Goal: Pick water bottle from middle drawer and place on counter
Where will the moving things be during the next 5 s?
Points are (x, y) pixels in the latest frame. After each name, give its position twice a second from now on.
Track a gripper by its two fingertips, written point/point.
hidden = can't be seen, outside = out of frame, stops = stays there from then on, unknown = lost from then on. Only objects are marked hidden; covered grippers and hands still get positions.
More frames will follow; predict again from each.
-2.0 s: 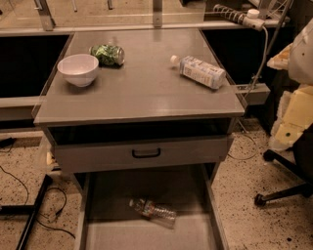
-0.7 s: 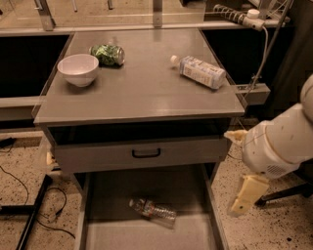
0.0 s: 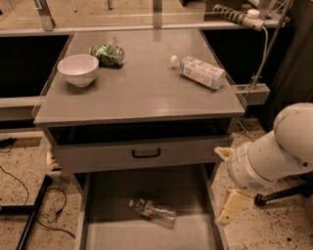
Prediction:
robot gripper with yellow fingers: (215, 149)/(219, 224) (195, 168)/(198, 236) (179, 183)/(180, 246) (174, 190)/(173, 248) (172, 187)/(168, 246) (170, 185)/(165, 243) (169, 182)/(164, 235) (168, 185)/(164, 237) (166, 191)/(163, 242) (164, 197)/(160, 241) (161, 205)/(158, 234)

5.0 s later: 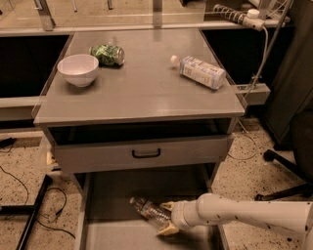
clear water bottle with red-striped label: (153, 212) (151, 213) (151, 212) (151, 210) (157, 202) (165, 193) (170, 183) (172, 164) (168, 141) (164, 118) (159, 98)
robot gripper with yellow fingers: (161, 205)/(158, 234) (160, 206)/(158, 229) (160, 206)/(158, 228) (162, 204)/(160, 225) (168, 196)/(167, 218) (175, 185)/(175, 209) (181, 173)/(183, 200) (184, 153)/(187, 181) (180, 129)/(183, 157) (177, 105)/(180, 133) (173, 86)/(175, 114)

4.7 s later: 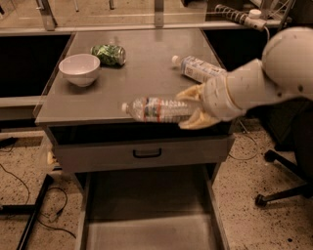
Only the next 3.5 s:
clear water bottle with red-striped label: (163, 110) (157, 93) (152, 76) (153, 76) (154, 77) (155, 78) (155, 80) (155, 82)
robot gripper with yellow fingers: (176, 97)/(179, 125) (171, 81)/(173, 108) (167, 66)/(167, 91) (168, 68)/(166, 91) (169, 70)/(165, 92) (170, 71)/(165, 92) (170, 72)/(164, 94) (170, 73)/(163, 97)

